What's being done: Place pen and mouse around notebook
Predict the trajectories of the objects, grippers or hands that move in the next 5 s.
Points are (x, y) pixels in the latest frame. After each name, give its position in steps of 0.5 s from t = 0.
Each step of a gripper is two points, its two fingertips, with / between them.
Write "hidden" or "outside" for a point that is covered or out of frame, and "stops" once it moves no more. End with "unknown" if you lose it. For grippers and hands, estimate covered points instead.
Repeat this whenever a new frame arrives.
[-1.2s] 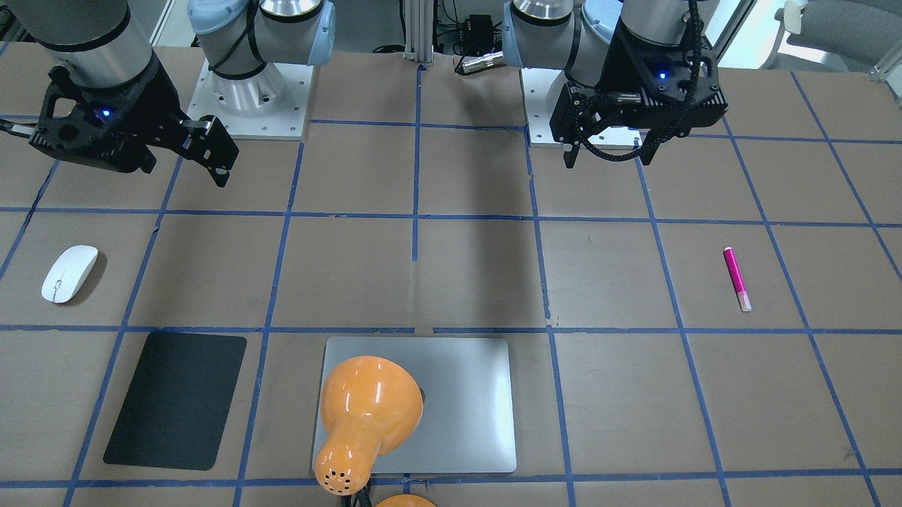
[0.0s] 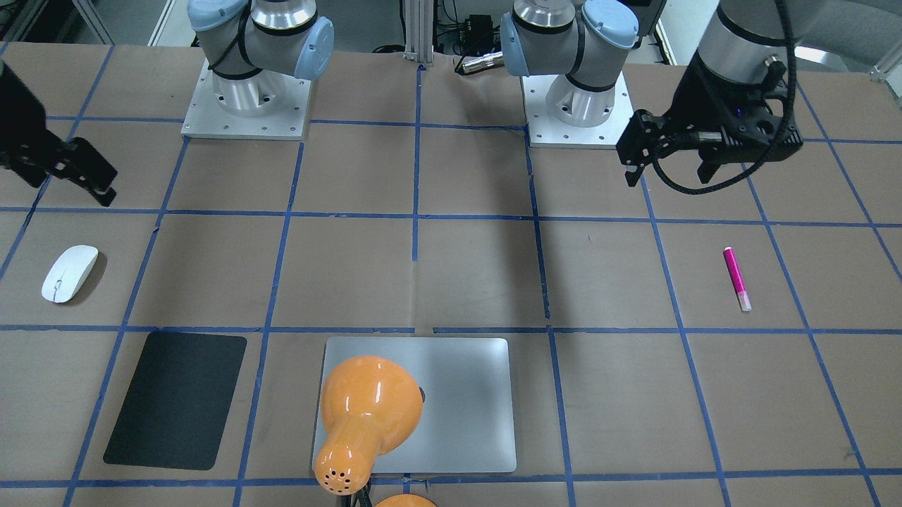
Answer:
pink pen: (737, 279) (737, 279) (737, 279) (737, 279) (737, 279) (732, 278) (664, 272) (589, 267) (513, 261) (477, 265) (443, 270)
white computer mouse: (69, 273) (69, 273) (69, 273) (69, 273) (69, 273) (69, 273) (69, 273) (69, 273) (69, 273) (72, 290) (75, 308)
robot's left gripper: (697, 178)/(630, 181) (757, 235)/(701, 232) (753, 271)/(706, 265) (749, 279)/(706, 276) (749, 282)/(713, 280) (733, 282)/(725, 282) (704, 266)/(697, 267) (618, 265)/(612, 269) (507, 259)/(502, 266) (436, 269)/(434, 277) (420, 271)/(417, 278)
robot's right gripper: (109, 198)/(43, 181) (15, 216)/outside (12, 243)/outside (35, 277)/outside (62, 285)/(16, 270) (80, 281)/(34, 268) (85, 282)/(40, 270) (88, 281)/(44, 269) (86, 279)/(47, 269) (78, 276)/(47, 268) (78, 291)/(44, 284)

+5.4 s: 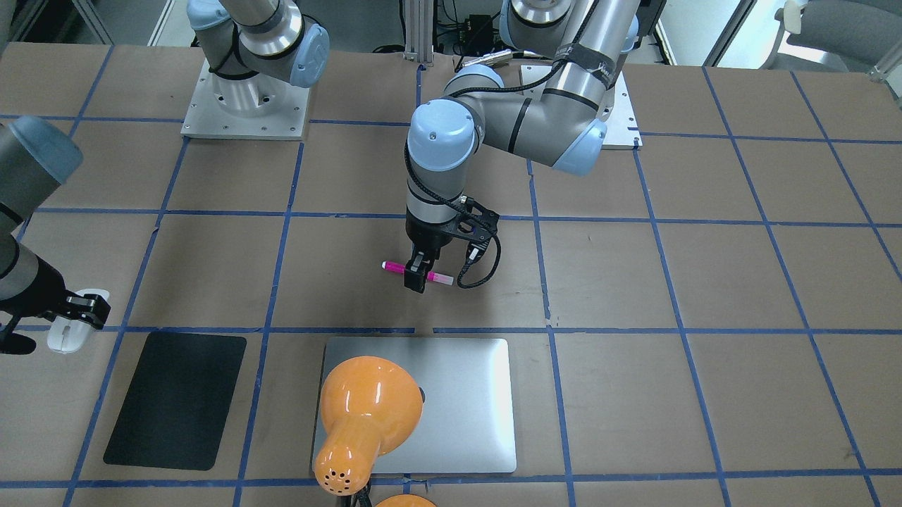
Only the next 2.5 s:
white computer mouse: (77, 321) (114, 354) (150, 387) (175, 410) stops
robot's left gripper: (430, 261)/(418, 288) (480, 231)/(436, 258) (594, 174)/(533, 179) (627, 176)/(560, 170) stops
robot's right gripper: (97, 323)/(59, 318) (138, 387)/(98, 384) (189, 410)/(152, 407) (196, 408)/(149, 403) (194, 386)/(135, 380) (184, 301)/(118, 292)

